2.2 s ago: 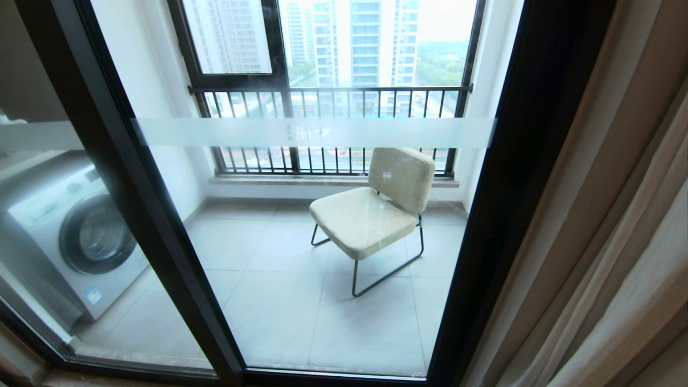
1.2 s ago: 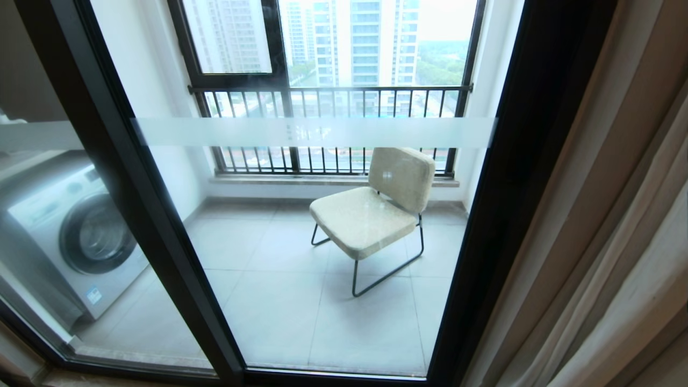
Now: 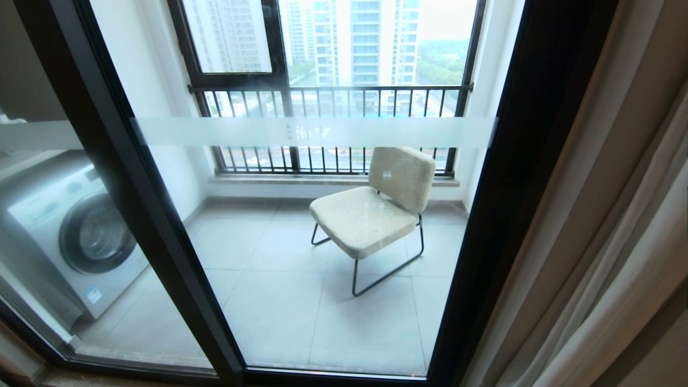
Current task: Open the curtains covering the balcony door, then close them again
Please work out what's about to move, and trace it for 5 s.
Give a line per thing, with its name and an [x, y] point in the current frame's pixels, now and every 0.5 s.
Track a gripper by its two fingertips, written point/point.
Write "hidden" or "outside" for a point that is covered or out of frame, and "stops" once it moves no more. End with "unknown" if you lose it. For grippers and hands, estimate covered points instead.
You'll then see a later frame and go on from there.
white sheer curtain: [626, 267] [622, 254] [618, 242] [615, 234] [613, 231] [613, 231] [613, 231] [613, 231] [617, 224] stops

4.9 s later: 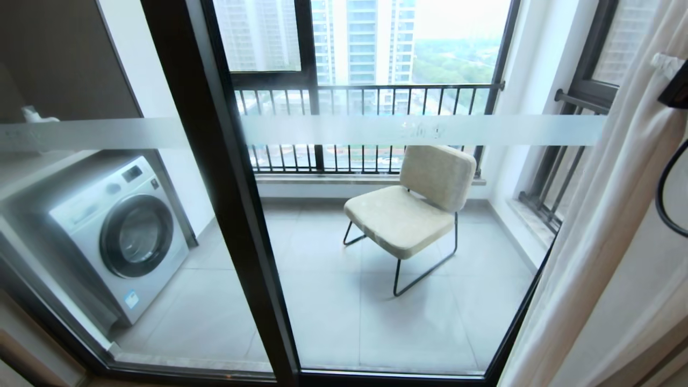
white sheer curtain: [621, 219] [610, 219] [604, 217] [602, 215] [602, 213] [602, 213] [603, 214] [604, 215] [602, 216] [599, 217] [594, 214]
right gripper: [654, 60]/[659, 56] [636, 63]/[642, 59] [617, 62]/[622, 58] [612, 61]/[617, 57] [607, 57]/[613, 53] [607, 57]/[613, 52] [608, 55]/[613, 51] [608, 53]/[614, 49] [604, 53]/[609, 48] [598, 53]/[604, 48] [581, 53]/[587, 48]

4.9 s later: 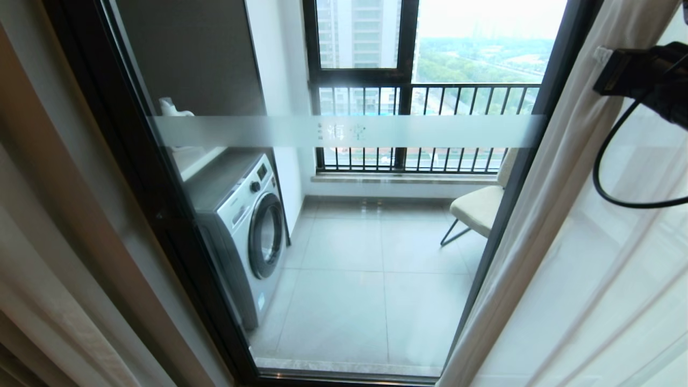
white sheer curtain: [597, 216] [588, 208] [572, 200] [556, 202] [552, 205] [568, 213] [581, 210] [593, 211] [601, 214] [597, 212] [593, 210]
right gripper: [593, 54]/[599, 49] [547, 50]/[552, 45] [480, 52]/[486, 47] [454, 57]/[459, 53] [463, 50]/[469, 46] [521, 4]/[528, 1] [525, 7]/[532, 3] [538, 21]/[545, 16] [559, 49]/[565, 42] outside outside

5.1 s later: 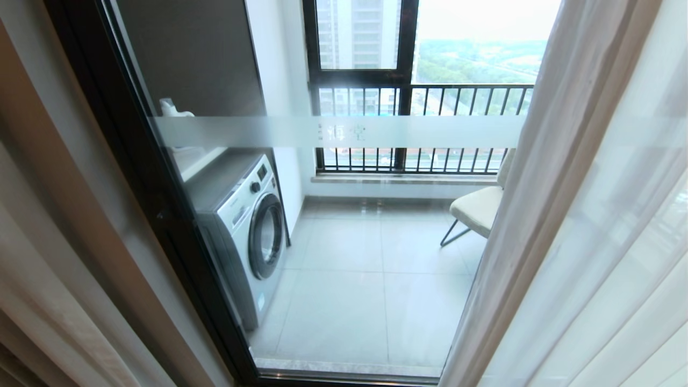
white sheer curtain: [592, 210] [587, 210] [588, 210] [593, 210] [597, 210] [597, 210] [594, 210] [592, 210] [592, 210] [599, 213] [611, 219]

